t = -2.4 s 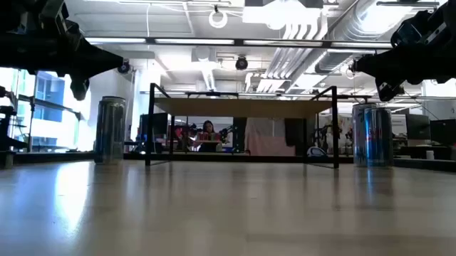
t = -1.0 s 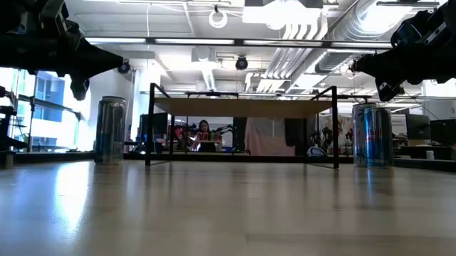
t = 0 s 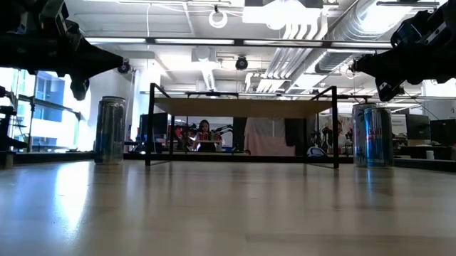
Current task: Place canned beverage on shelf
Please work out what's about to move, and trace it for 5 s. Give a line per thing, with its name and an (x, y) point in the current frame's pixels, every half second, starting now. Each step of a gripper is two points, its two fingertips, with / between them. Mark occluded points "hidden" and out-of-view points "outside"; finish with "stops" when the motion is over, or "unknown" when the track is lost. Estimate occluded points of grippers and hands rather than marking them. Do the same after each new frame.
robot's left gripper: (122, 63)/(122, 63) (124, 63)/(124, 63) (130, 4)/outside outside outside outside outside outside outside outside outside

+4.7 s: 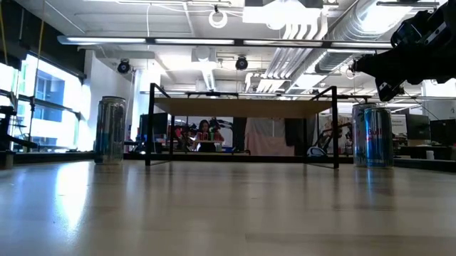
robot's left gripper: outside outside outside outside (3, 10)/outside outside outside outside outside outside outside
robot's right gripper: (357, 66)/(357, 66) (357, 67)/(357, 67) (357, 67)/(357, 67) (357, 67)/(357, 67) (357, 67)/(357, 67) (357, 67)/(357, 67) (357, 67)/(357, 67) (353, 38)/(353, 38) outside outside outside

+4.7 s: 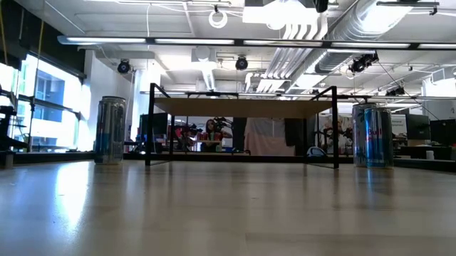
tall silver beverage can: hidden hidden (205, 7) (201, 26) (197, 46) (192, 65) (189, 66) stops
robot's left gripper: outside outside outside (187, 38)/(195, 31) (186, 53)/(194, 46) (185, 54)/(194, 46) (185, 54)/(194, 46) (185, 54)/(194, 45) (189, 41)/(200, 30) (187, 14)/outside outside
robot's right gripper: outside outside outside outside outside/(282, 1) outside/(284, 4) outside/(278, 13) outside/(275, 15) outside/(275, 15) outside/(268, 5) outside

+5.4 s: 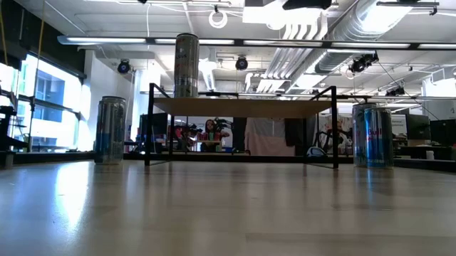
robot's left gripper: outside (182, 29)/outside (193, 54)/(193, 53) (192, 52)/(192, 52) (195, 58)/(195, 58) (190, 65)/(190, 65) (188, 72)/(188, 72) (189, 76)/(189, 76) (202, 65)/(202, 65) (171, 35)/(171, 35) (178, 59)/(178, 59)
robot's right gripper: outside/(284, 9) (300, 14)/(305, 34) (303, 6)/(303, 8) (303, 21)/(303, 21) (303, 22)/(303, 22) (304, 23)/(304, 23) (304, 23)/(304, 23) (304, 23)/(304, 23) (304, 23)/(304, 23) (305, 26)/(305, 26) (300, 19)/(300, 19)

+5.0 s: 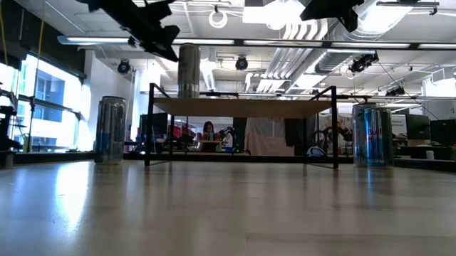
tall silver beverage can: (189, 73) (192, 74) (197, 73) (201, 72) (203, 71) (204, 71) (204, 71) (204, 71) (204, 72) (202, 73) (195, 75)
robot's left gripper: (178, 59)/(178, 59) (183, 62)/(183, 62) (188, 61)/(188, 61) (191, 58)/(191, 58) (189, 47)/(189, 47) (189, 53)/(189, 53) (194, 52)/(194, 52) (192, 50)/(192, 50) (189, 36)/(189, 36) outside outside
robot's right gripper: (300, 19)/(300, 19) (285, 6)/(285, 6) (229, 29)/(229, 29) (207, 56)/(207, 56) (211, 68)/(211, 68) (210, 63)/(210, 63) (211, 63)/(211, 63) (212, 64)/(212, 64) (214, 67)/(214, 67) (211, 63)/(211, 63) (199, 65)/(199, 65)

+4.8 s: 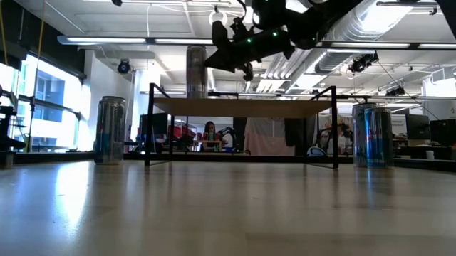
tall silver beverage can: (197, 74) (192, 75) (192, 75) (192, 75) (190, 75) (187, 75) stops
robot's right gripper: (204, 64)/(204, 64) (202, 73)/(202, 73) (206, 78)/(206, 78) (206, 78)/(206, 78) (202, 84)/(202, 84) (199, 84)/(199, 84) (200, 80)/(200, 80) (199, 92)/(199, 92) (196, 75)/(196, 75) (195, 83)/(195, 83) (224, 74)/(224, 74)

